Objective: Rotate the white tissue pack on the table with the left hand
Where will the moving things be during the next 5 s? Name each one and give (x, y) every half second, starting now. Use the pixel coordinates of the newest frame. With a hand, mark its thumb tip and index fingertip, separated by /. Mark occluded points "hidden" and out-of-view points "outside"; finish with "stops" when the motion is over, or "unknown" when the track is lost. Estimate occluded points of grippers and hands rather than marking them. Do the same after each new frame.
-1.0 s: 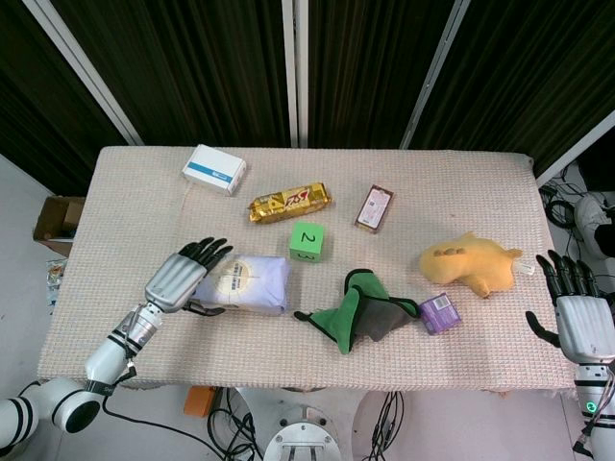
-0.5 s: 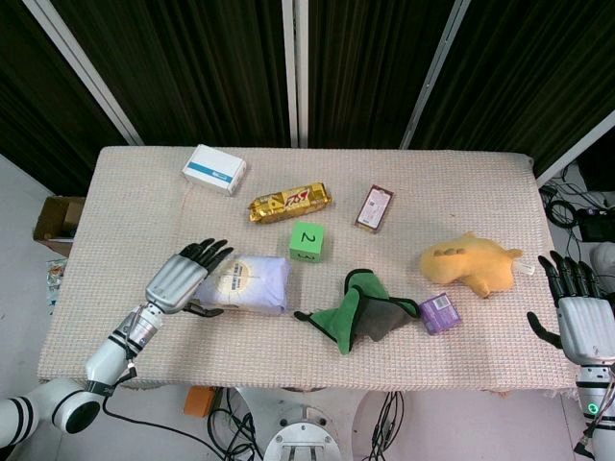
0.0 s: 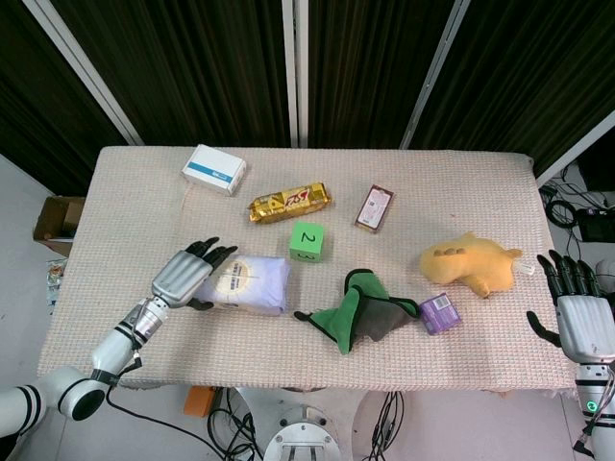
pale lavender-white tissue pack: (238, 284) (232, 280) (227, 303) (222, 303) (225, 277) (227, 249) (225, 255) (225, 256) (226, 256) (224, 260) (213, 293)
left robot hand: (213, 305)/(237, 248) (209, 302)/(231, 252) (208, 318)/(226, 273) (205, 311)/(214, 271) (209, 280)/(215, 225) (209, 263)/(210, 203) (203, 273)/(217, 210) (207, 280)/(226, 222) (211, 280)/(223, 224) (210, 280)/(216, 233) (199, 308)/(213, 264)
right robot hand: (529, 311)/(538, 255) (530, 313)/(541, 256) (531, 314)/(542, 257) (526, 314)/(535, 258) (525, 314)/(533, 258) (521, 315)/(529, 259) stops

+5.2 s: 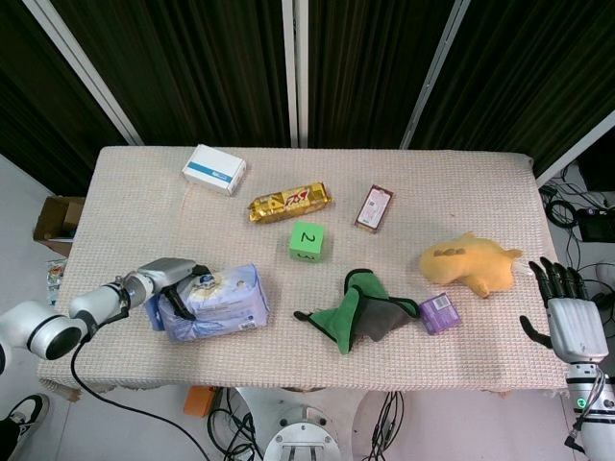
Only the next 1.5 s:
pale lavender-white tissue pack: (209, 303) (219, 279) (220, 259) (220, 257)
left robot hand: (195, 318)/(211, 275) (202, 290)/(217, 233) (207, 260)/(211, 194) (149, 256)/(144, 188)

